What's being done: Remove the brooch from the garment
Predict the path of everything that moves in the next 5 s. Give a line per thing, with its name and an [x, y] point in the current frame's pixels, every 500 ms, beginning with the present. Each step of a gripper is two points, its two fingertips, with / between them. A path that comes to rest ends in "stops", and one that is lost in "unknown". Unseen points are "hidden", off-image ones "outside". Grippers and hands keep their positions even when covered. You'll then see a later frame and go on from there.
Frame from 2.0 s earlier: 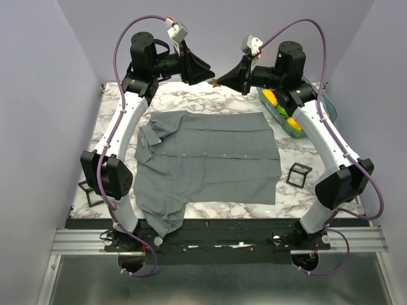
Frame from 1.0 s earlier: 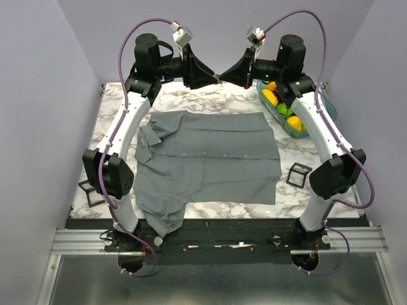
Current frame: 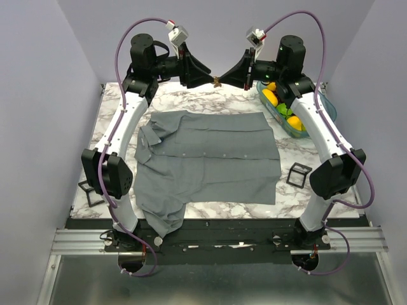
gold leaf brooch: [217, 82] [217, 84] [217, 83] [215, 84] [215, 84] [215, 85] [217, 84] [217, 85] [197, 104] [132, 152] hidden
robot's left gripper: [211, 71]/[214, 78] [215, 76]/[217, 81] [216, 79]/[218, 84] [204, 65]/[210, 77] [207, 67]/[212, 76] [208, 76]/[211, 81] [213, 82]/[214, 84] [215, 84]/[215, 84] [195, 104]/[195, 104] [129, 153]/[129, 153] [102, 192]/[102, 192]
robot's right gripper: [219, 80]/[219, 80] [218, 81]/[218, 81] [218, 82]/[218, 82] [219, 82]/[219, 82] [218, 83]/[218, 83] [218, 83]/[218, 83] [219, 83]/[219, 83] [219, 83]/[219, 83] [237, 76]/[240, 70] [246, 93]/[252, 87] [242, 96]/[249, 92]

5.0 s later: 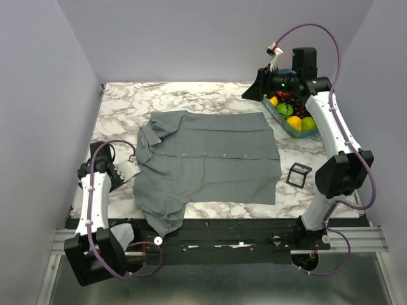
robot's left gripper: [102, 192]/[102, 192] [97, 198]/[97, 198] [94, 193]/[94, 193] [95, 193]/[95, 193] [96, 194]/[96, 194] [96, 193]/[96, 193] [94, 191]/[94, 191] [93, 191]/[93, 191] [93, 191]/[95, 193] [94, 193]/[96, 195] [97, 198]/[100, 201]
robot's right gripper: [242, 96]/[249, 92] [237, 95]/[243, 91] [235, 101]/[241, 97] [234, 101]/[240, 98] [231, 104]/[236, 100] [230, 104]/[236, 101] [229, 107]/[235, 104] [228, 108]/[234, 105] stops

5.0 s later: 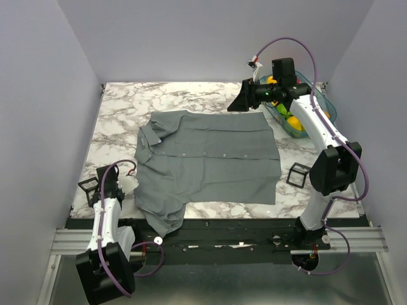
robot's left gripper: [98, 198]/[100, 201] [122, 153]/[133, 164] [140, 111]/[151, 116] [147, 110]/[161, 115] [154, 119]/[164, 121] [154, 124]/[167, 125] [167, 121]/[168, 121] [159, 111]/[165, 112] [164, 114]/[170, 115] [162, 121]/[168, 123] [161, 125]/[167, 128]
robot's right gripper: [227, 109]/[232, 107] [228, 103]/[233, 98] [234, 109]/[240, 101] [229, 118]/[233, 109] [245, 149]/[248, 141] [254, 153]/[255, 146] [258, 155]/[260, 149] [259, 156]/[261, 150] [256, 154]/[258, 148] [254, 154]/[257, 148] [253, 153]/[255, 147]

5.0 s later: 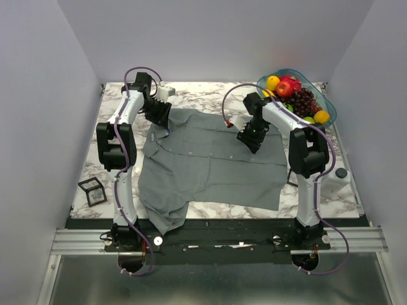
round blue brooch: [166, 132] [166, 132] [166, 133] [166, 133] [166, 133] [168, 137] [176, 140] [181, 142] [187, 145] stops
robot's left gripper: [161, 125]/[167, 128] [167, 125]/[173, 129] [161, 130]/[167, 134] [163, 128]/[170, 131] [165, 129]/[171, 133] [165, 136]/[167, 137] [173, 139]/[173, 139] [179, 139]/[179, 139] [184, 144]/[184, 144] stops
robot's right gripper: [253, 153]/[255, 147] [253, 153]/[255, 147] [253, 154]/[255, 148] [252, 153]/[255, 148] [252, 153]/[255, 148] [252, 153]/[255, 148] [245, 148]/[247, 142] [208, 142]/[208, 134] [192, 138]/[190, 130] [189, 142]/[187, 136] [193, 148]/[191, 141]

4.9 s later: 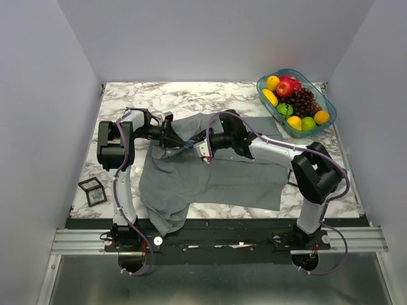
round blue brooch: [189, 144] [189, 144] [189, 145] [191, 144] [190, 130] [191, 129] [195, 121] [196, 119] stops
robot's left gripper: [186, 143]/[186, 143] [185, 143]/[185, 143] [185, 145]/[185, 145] [185, 151]/[186, 143] [178, 139]/[179, 128] [172, 123]/[179, 128] [185, 117]/[191, 124] [192, 117]/[194, 120] stops
robot's right gripper: [192, 146]/[190, 140] [194, 150]/[192, 143] [192, 148]/[190, 141] [189, 146]/[189, 146] [186, 129]/[186, 129] [197, 128]/[197, 128] [198, 121]/[198, 121] [198, 118]/[198, 118] stops

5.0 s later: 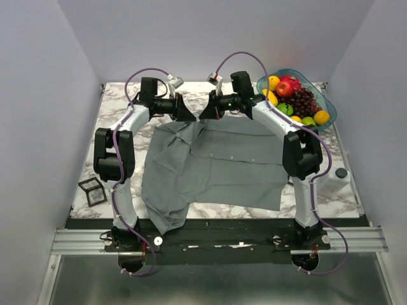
round blue brooch: [197, 118] [199, 117] [195, 116] [196, 117] [196, 117] [197, 118] [199, 118] hidden hidden [200, 91] [204, 84]
robot's left gripper: [195, 117]/[196, 118] [196, 115]/[196, 115] [189, 111]/[191, 111] [191, 109]/[193, 111] [193, 114]/[195, 117] [194, 114]/[196, 116] [197, 116]/[197, 116] [182, 123]/[182, 123] [170, 105]/[170, 105] [195, 88]/[195, 88] [203, 81]/[203, 81]
robot's right gripper: [199, 118]/[199, 118] [201, 117]/[201, 117] [200, 117]/[200, 117] [200, 118]/[200, 118] [200, 118]/[200, 118] [200, 118]/[200, 118] [201, 118]/[201, 118] [213, 120]/[217, 116] [220, 114]/[224, 110] [216, 96]/[220, 89] [213, 95]/[217, 91]

